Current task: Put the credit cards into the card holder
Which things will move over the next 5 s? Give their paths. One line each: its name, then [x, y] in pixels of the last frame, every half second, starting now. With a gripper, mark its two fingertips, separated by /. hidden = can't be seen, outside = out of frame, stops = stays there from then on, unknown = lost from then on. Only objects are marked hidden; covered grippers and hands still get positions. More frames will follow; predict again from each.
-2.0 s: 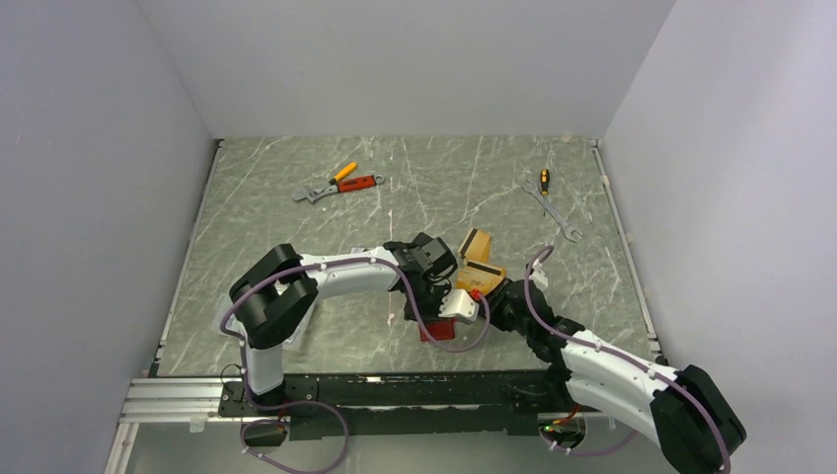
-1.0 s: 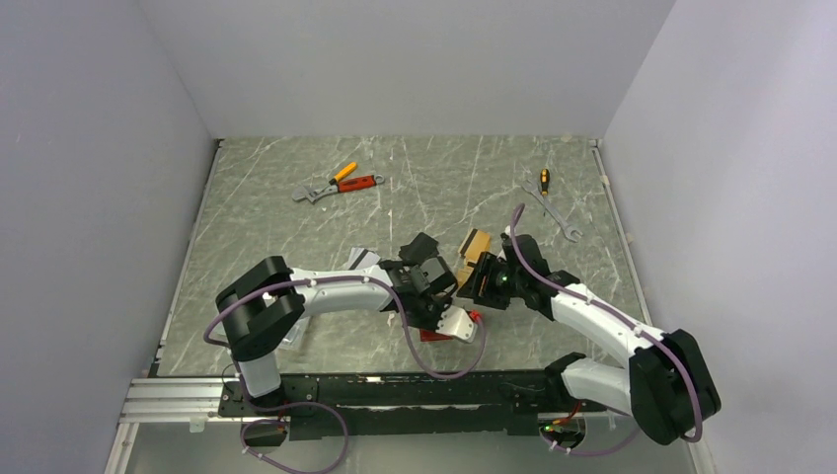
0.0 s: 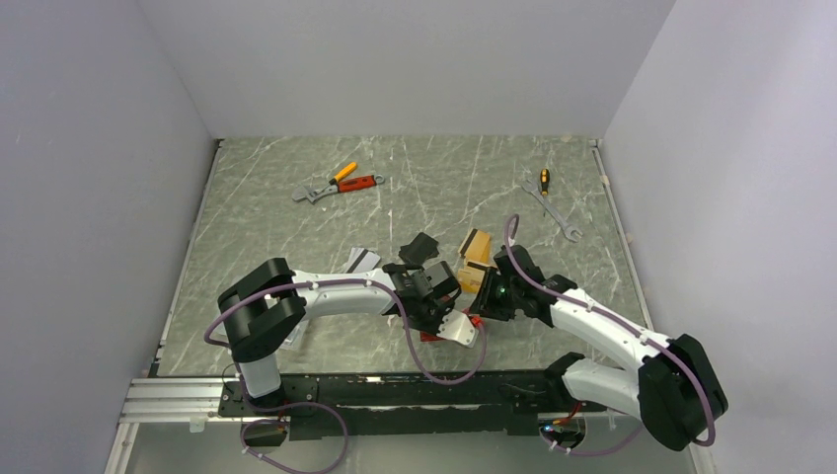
robot's right gripper: [471, 309]/[480, 312] [475, 309]/[475, 309] [465, 306]/[465, 306] [455, 301]/[456, 301] [448, 311]/[450, 311] [456, 297]/[471, 300] [461, 305]/[472, 307] [463, 306]/[471, 308] [465, 305]/[465, 306] [453, 307]/[453, 307] [446, 310]/[446, 310]

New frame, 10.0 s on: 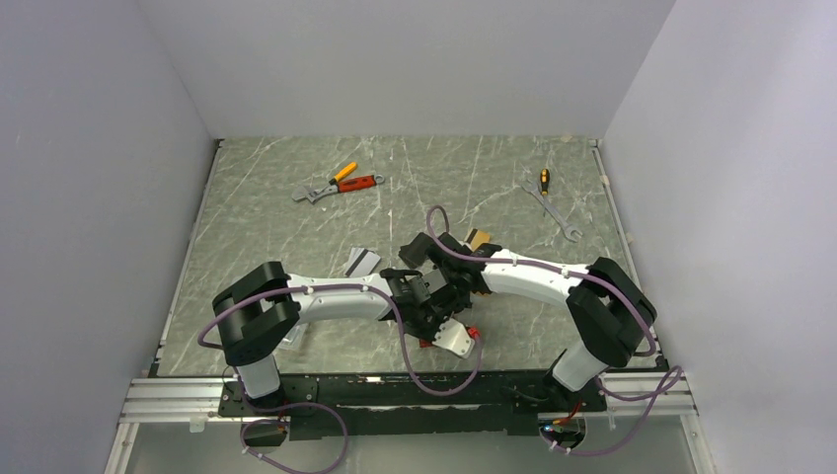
robot's left gripper: [426, 331]/[425, 332] [426, 331]/[425, 333] [402, 268]/[393, 307] [382, 277]/[373, 317] [405, 306]/[390, 341] [418, 338]/[415, 343] [425, 337]/[420, 343] [425, 336]/[420, 341] stops

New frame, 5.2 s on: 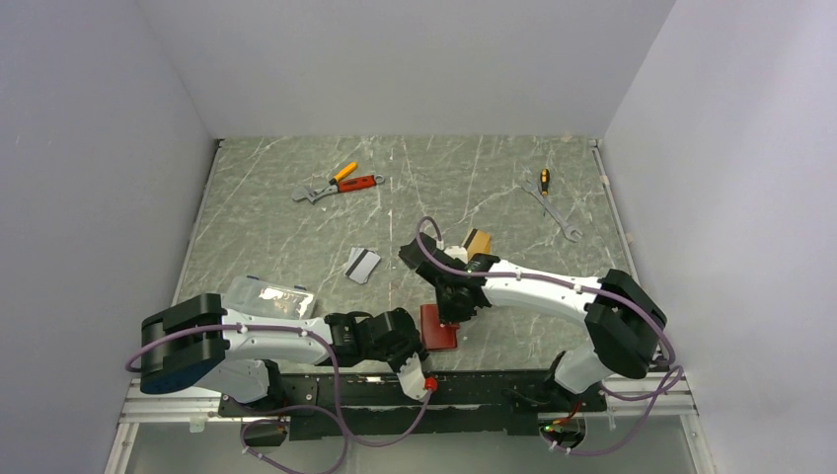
robot's left gripper: [419, 333]/[415, 339] [420, 333]/[415, 338] [420, 332]/[416, 337] [423, 331]/[418, 337] [424, 332]/[420, 337] [425, 332]/[420, 338] [425, 332]/[420, 338] [425, 333]/[420, 338] [425, 334]/[421, 339] [422, 334]/[417, 339] [414, 293]/[403, 311]

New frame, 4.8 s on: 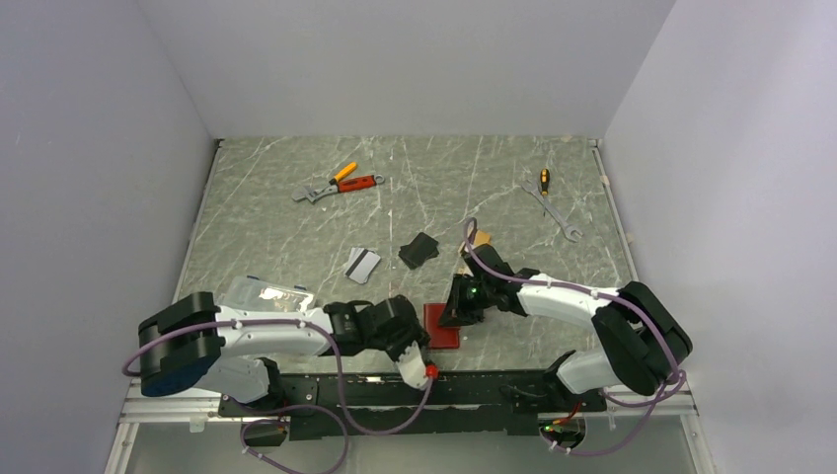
robot's left gripper: [417, 318]/[407, 331] [380, 254]/[374, 278] [338, 247]/[341, 279] [258, 194]/[289, 214] [260, 251]/[288, 256] [261, 240]/[292, 251] [274, 226]/[305, 239] stops
robot's right gripper: [440, 322]/[443, 323] [435, 306]/[444, 310] [451, 304]/[452, 304] [483, 224]/[517, 237] [544, 234]/[577, 251] [548, 239]/[581, 256] [548, 232]/[582, 250] [552, 235]/[586, 252] [547, 230]/[582, 243] stops

